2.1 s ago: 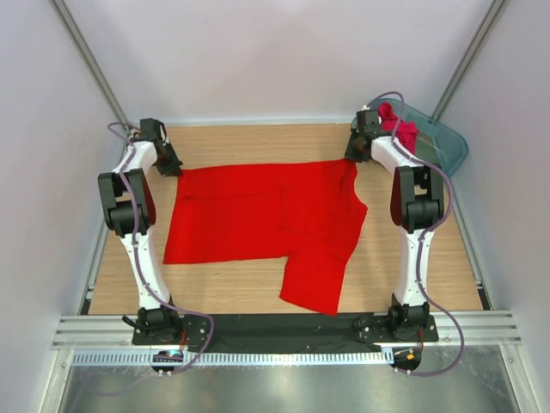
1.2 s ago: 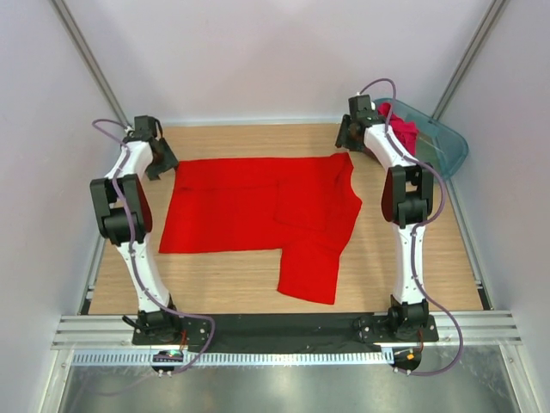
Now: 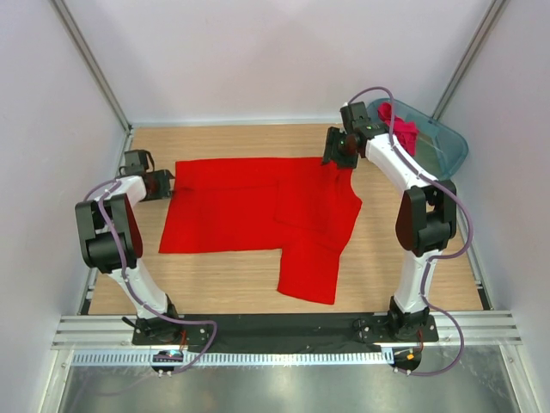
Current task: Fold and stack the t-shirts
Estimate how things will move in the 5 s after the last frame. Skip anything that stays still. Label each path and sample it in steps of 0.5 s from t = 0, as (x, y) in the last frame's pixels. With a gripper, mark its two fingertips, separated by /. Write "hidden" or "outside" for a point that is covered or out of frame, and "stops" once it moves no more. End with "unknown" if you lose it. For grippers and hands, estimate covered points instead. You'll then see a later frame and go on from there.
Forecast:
red t-shirt: (270, 216) (270, 216) (270, 216) (270, 216) (270, 216) (270, 216) (270, 216) (270, 216) (269, 215) (264, 210) (259, 205)
robot's left gripper: (174, 190)/(173, 179) (180, 194)/(178, 186) (176, 173)/(176, 173) (180, 179)/(180, 179) (182, 162)/(182, 162) (183, 183)/(183, 183) (173, 188)/(173, 188) (168, 194)/(173, 189) (185, 183)/(187, 180) (176, 185)/(179, 182) (167, 186)/(179, 172)
robot's right gripper: (322, 164)/(336, 167) (321, 164)/(335, 167) (322, 164)/(335, 167) (322, 164)/(335, 167) (321, 166)/(334, 169) (321, 167)/(334, 170) (322, 168)/(335, 171) (323, 168)/(336, 171) (326, 185)/(340, 188) (325, 177)/(339, 179) (313, 160)/(333, 160)

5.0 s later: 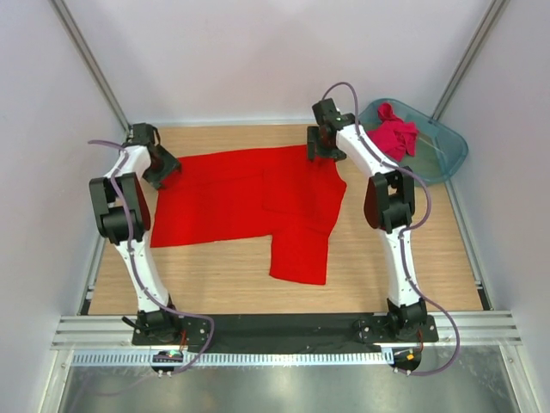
robot's left gripper: (166, 186)/(179, 172) (150, 211)/(164, 196) (152, 259)/(164, 242) (151, 252)/(158, 240) (150, 247)/(154, 241) (152, 241)/(152, 241) stops
robot's right gripper: (313, 160)/(333, 160) (322, 214)/(345, 211) (323, 252)/(341, 251) (322, 255)/(340, 254) (321, 256)/(338, 255) (312, 268)/(330, 267) (312, 277)/(326, 278) (317, 280)/(329, 281) (321, 261)/(337, 260) (315, 261)/(328, 259) (324, 258)/(324, 258)

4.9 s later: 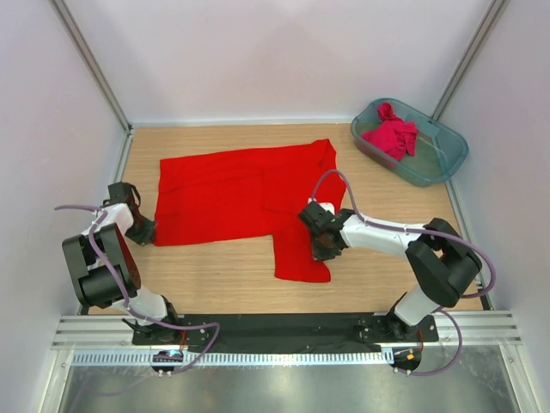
red t-shirt: (259, 205) (261, 207) (258, 199) (255, 187) stops
robot's left gripper: (152, 241)/(152, 241) (152, 246)/(152, 246) (150, 232)/(150, 232) (151, 200)/(151, 200) (158, 192)/(158, 192) (161, 189)/(161, 189) (160, 187)/(162, 185) (152, 182)/(162, 173) (194, 210)/(203, 204) stops
robot's right gripper: (320, 259)/(321, 259) (328, 260)/(328, 260) (330, 218)/(330, 218) (324, 181)/(324, 181) (322, 163)/(322, 163) (321, 165)/(321, 165) (319, 159)/(321, 160) (319, 150)/(333, 155) (314, 191)/(322, 194) (310, 191)/(317, 196) (310, 194)/(311, 194)

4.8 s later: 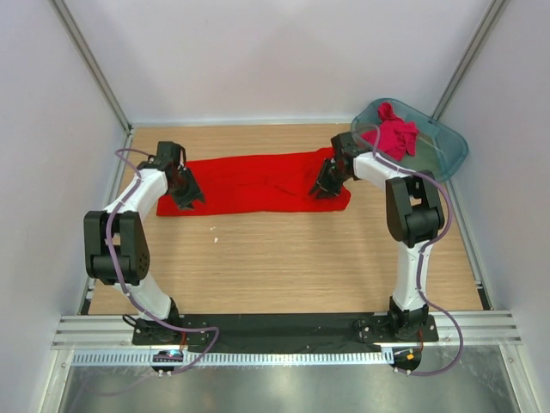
red t-shirt: (256, 183) (256, 183) (256, 183) (256, 183) (256, 183) (256, 183) (250, 178) (247, 173) (247, 173) (252, 181) (262, 197)
robot's left gripper: (196, 207)/(204, 202) (196, 207)/(204, 202) (196, 203)/(205, 198) (195, 204)/(204, 199) (182, 195)/(194, 190) (181, 208)/(194, 203) (172, 213)/(188, 207) (174, 201)/(187, 198) (177, 204)/(189, 203) (200, 231)/(213, 228) (277, 265)/(291, 265)
robot's right gripper: (310, 194)/(315, 197) (304, 179)/(304, 179) (307, 197)/(313, 200) (311, 194)/(323, 198) (332, 182)/(349, 187) (314, 186)/(331, 191) (307, 175)/(324, 179) (301, 155)/(321, 155) (307, 166)/(331, 166) (321, 189)/(344, 189) (333, 176)/(355, 178)

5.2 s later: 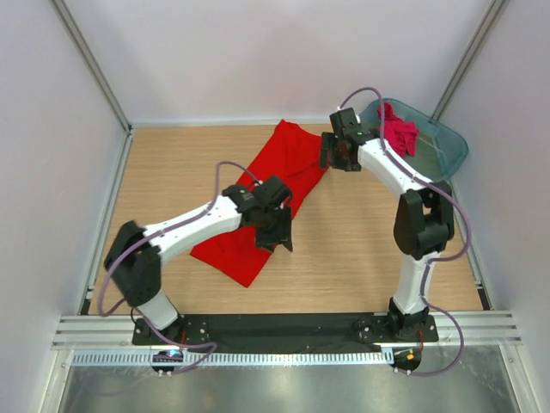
red t-shirt: (265, 201) (265, 201) (259, 202) (251, 202) (251, 202) (251, 202) (254, 203) (272, 208) (282, 212) stops
robot's left gripper: (275, 250)/(291, 248) (228, 215)/(244, 210) (203, 216)/(221, 210) (187, 226)/(207, 218) (182, 243)/(199, 234) (172, 239)/(188, 229) (169, 244)/(185, 233) (182, 247)/(197, 236) (209, 251)/(224, 242) (238, 285)/(252, 279) (246, 287)/(258, 280)
robot's right gripper: (323, 167)/(345, 169) (291, 155)/(310, 155) (267, 159)/(283, 157) (257, 158)/(278, 153) (259, 226)/(278, 226) (242, 242)/(261, 235) (238, 258)/(253, 245) (278, 266)/(296, 254) (301, 240)/(324, 233) (322, 278)/(338, 281) (318, 282)/(331, 286)

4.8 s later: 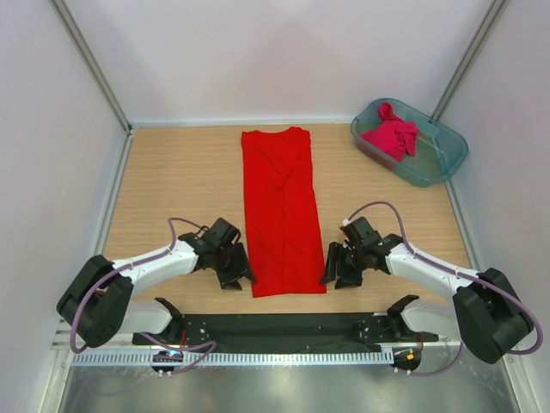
red t-shirt: (282, 212) (282, 212) (282, 212) (282, 212) (282, 213) (282, 214) (281, 202) (279, 187) (279, 184) stops
robot's left gripper: (242, 287)/(255, 280) (248, 288)/(259, 281) (250, 291)/(259, 285) (252, 290)/(252, 290) (248, 290)/(248, 290) (246, 292)/(246, 292) (251, 235)/(251, 235) (244, 205)/(244, 205) (245, 194)/(245, 194) (234, 188)/(242, 185) (231, 211)/(238, 209)
robot's right gripper: (321, 282)/(335, 286) (317, 282)/(328, 285) (317, 284)/(327, 287) (318, 286)/(324, 288) (326, 288)/(326, 288) (326, 289)/(326, 289) (320, 231)/(320, 231) (315, 199)/(315, 199) (312, 193)/(312, 193) (311, 186)/(317, 188) (298, 194)/(307, 194)

